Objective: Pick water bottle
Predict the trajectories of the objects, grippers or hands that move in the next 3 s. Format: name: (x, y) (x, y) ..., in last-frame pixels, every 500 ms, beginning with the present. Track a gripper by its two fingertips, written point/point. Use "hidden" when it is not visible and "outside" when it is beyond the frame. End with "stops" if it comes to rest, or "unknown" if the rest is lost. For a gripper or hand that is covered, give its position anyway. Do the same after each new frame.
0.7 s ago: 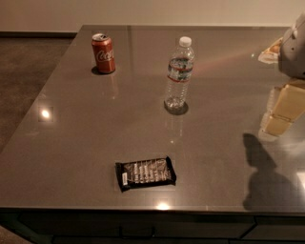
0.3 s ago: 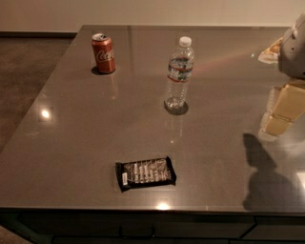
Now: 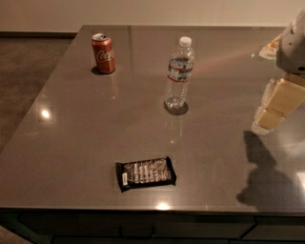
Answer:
robot gripper: (259, 130)/(263, 54) (235, 110)/(255, 43) (214, 91)/(242, 33) (195, 77)/(226, 29) (181, 76)/(209, 33) (171, 76)/(194, 40) (168, 71)/(179, 54)

